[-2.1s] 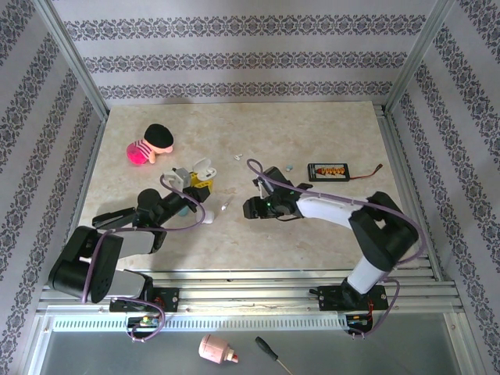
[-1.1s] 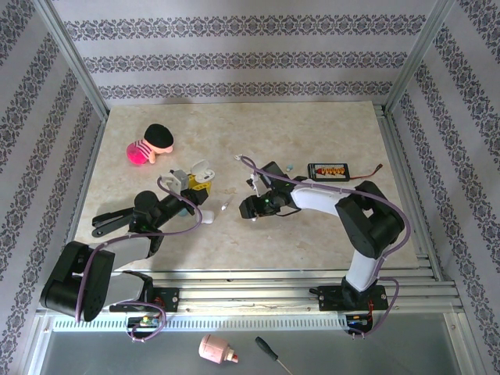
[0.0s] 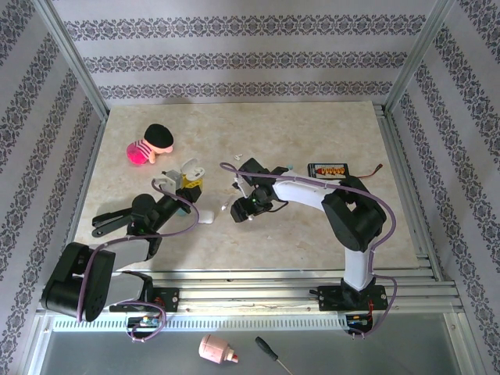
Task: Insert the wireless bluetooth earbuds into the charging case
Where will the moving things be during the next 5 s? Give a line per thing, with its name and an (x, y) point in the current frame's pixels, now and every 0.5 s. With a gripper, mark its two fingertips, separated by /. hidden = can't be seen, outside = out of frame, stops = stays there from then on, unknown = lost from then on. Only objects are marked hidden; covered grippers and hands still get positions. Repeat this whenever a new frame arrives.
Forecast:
round white charging case: (192, 170) (191, 169) (184, 166) (176, 164) (172, 163) (172, 163) (176, 166) (192, 170) (209, 174) (219, 176) (219, 177)
robot's left gripper: (193, 175)/(199, 179) (191, 174)/(198, 178) (192, 175)/(198, 179) (180, 170)/(187, 173) (172, 169)/(180, 171) (172, 169)/(180, 172) (175, 171)/(182, 173) (190, 174)/(197, 178) (215, 177)/(220, 183) (221, 179)/(225, 186) (220, 178)/(225, 185)
robot's right gripper: (237, 218)/(252, 212) (241, 221)/(255, 215) (241, 219)/(255, 213) (253, 224)/(261, 214) (254, 228)/(259, 219) (253, 226)/(257, 219) (254, 222)/(256, 219) (250, 200)/(254, 198) (223, 183)/(225, 182) (216, 179)/(219, 178) (217, 182)/(220, 181)

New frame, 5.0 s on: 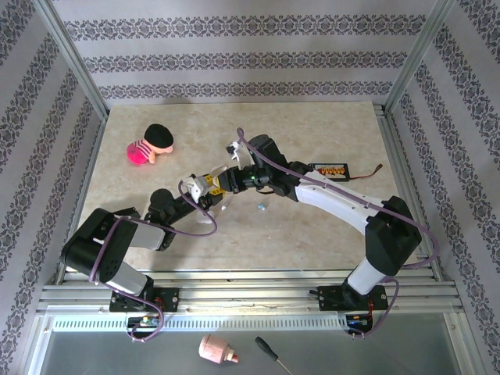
round white charging case: (219, 177) (219, 177) (218, 177) (220, 178) (221, 181) (222, 176) (225, 170) (233, 172) (248, 167) (259, 162) (261, 162)
robot's left gripper: (220, 178)/(225, 185) (219, 178)/(224, 184) (219, 177)/(224, 184) (218, 176)/(224, 183) (221, 182)/(225, 189) (221, 175)/(226, 183) (224, 170)/(229, 177) (225, 170)/(233, 181) (205, 167)/(226, 188) (186, 169)/(212, 180) (183, 182)/(208, 185)
robot's right gripper: (217, 182)/(220, 181) (215, 181)/(218, 181) (214, 181)/(222, 179) (219, 179)/(230, 176) (224, 165)/(242, 165) (232, 173)/(247, 177) (228, 167)/(231, 177) (230, 169)/(231, 172) (253, 162)/(256, 165) (259, 158)/(264, 162) (265, 153)/(281, 158)

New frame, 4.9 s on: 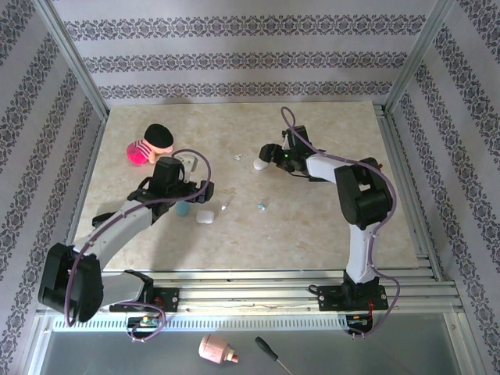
rectangular white charging case: (205, 217) (205, 217) (205, 217) (208, 216) (210, 215) (211, 211) (211, 207) (213, 201) (217, 195) (219, 195) (223, 194)
robot's left gripper: (183, 179)/(209, 185) (172, 204)/(194, 194) (167, 212)/(185, 197) (168, 213)/(185, 198) (166, 213)/(183, 198) (188, 210)/(198, 202) (206, 207)/(209, 204) (212, 198)/(213, 198) (216, 195)/(217, 198) (219, 194)/(220, 199) (216, 190)/(221, 206)
robot's right gripper: (263, 155)/(276, 161) (234, 192)/(248, 177) (215, 223)/(219, 203) (205, 225)/(207, 210) (211, 223)/(212, 213) (210, 212)/(211, 201) (208, 212)/(209, 200) (221, 206)/(222, 186) (225, 200)/(225, 188) (224, 198)/(224, 195) (228, 196)/(228, 193)

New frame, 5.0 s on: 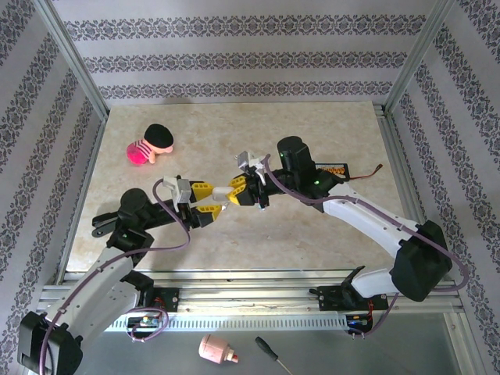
rectangular white charging case: (223, 194) (223, 199) (223, 201) (223, 202) (220, 200) (215, 196) stops
robot's left gripper: (216, 190)/(221, 206) (225, 203)/(228, 211) (227, 205)/(228, 210) (228, 208)/(229, 212) (226, 206)/(228, 211) (217, 199)/(219, 203) stops
robot's right gripper: (228, 196)/(228, 193) (228, 204)/(228, 201) (228, 205)/(228, 201) (228, 198)/(231, 183) (233, 186)/(242, 164) (244, 162)/(261, 153) (230, 156)/(247, 150) (222, 155)/(238, 150) (224, 160)/(238, 156) (232, 161)/(241, 158) (239, 165)/(244, 163)

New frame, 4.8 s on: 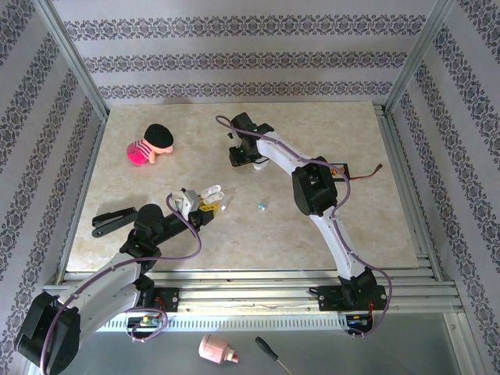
rectangular white charging case: (212, 195) (213, 196) (214, 196) (215, 197) (216, 198) (216, 198) (217, 198) (219, 196) stops
white stemmed earbud: hidden hidden hidden (262, 198) (262, 197) (262, 199) (262, 200) hidden hidden (231, 186) (230, 190)
robot's left gripper: (214, 200)/(217, 204) (215, 201)/(218, 204) (216, 202)/(219, 205) (216, 202)/(219, 206) (218, 203)/(220, 207) (218, 203)/(220, 207) (218, 204)/(221, 207) (220, 203)/(222, 207) (223, 201)/(225, 204) stops
robot's right gripper: (236, 162)/(242, 161) (244, 172)/(250, 171) (258, 191)/(264, 190) (256, 197)/(269, 193) (257, 190)/(264, 187) (258, 196)/(263, 194) (261, 197)/(264, 196) (260, 185)/(263, 183) (244, 179)/(246, 176) (232, 192)/(233, 189) (233, 193)/(234, 189)

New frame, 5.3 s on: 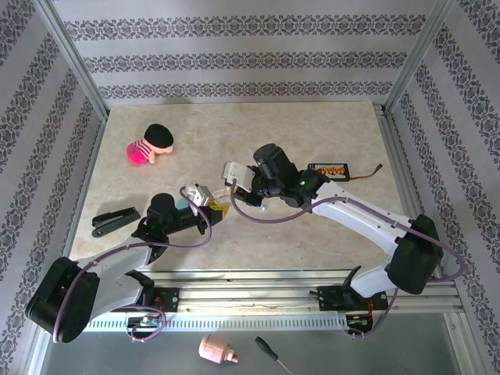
rectangular white charging case: (223, 197) (222, 197) (222, 196) (216, 187) (191, 177) (179, 177) (174, 177) (163, 177) (150, 182) (152, 184) (154, 184)
white stemmed earbud: (229, 192) hidden (226, 198) (220, 189) (195, 176) (183, 175) (178, 175) (166, 175) (154, 179) (155, 181) (158, 182)
robot's left gripper: (225, 203)/(227, 206) (225, 203)/(228, 206) (226, 202)/(228, 206) (222, 195)/(225, 198) (193, 182)/(197, 183) (177, 180)/(181, 181) (176, 181)/(181, 182) (168, 181)/(172, 182) (153, 185)/(158, 185) (154, 188)/(159, 188) (156, 189)/(160, 188)
robot's right gripper: (231, 190)/(232, 187) (229, 193)/(230, 190) (230, 200)/(231, 190) (236, 195)/(242, 174) (231, 195)/(244, 185) (211, 205)/(222, 197) (218, 212)/(227, 206) (220, 216)/(230, 207) (217, 209)/(226, 200) (222, 211)/(228, 204) (224, 211)/(228, 206)

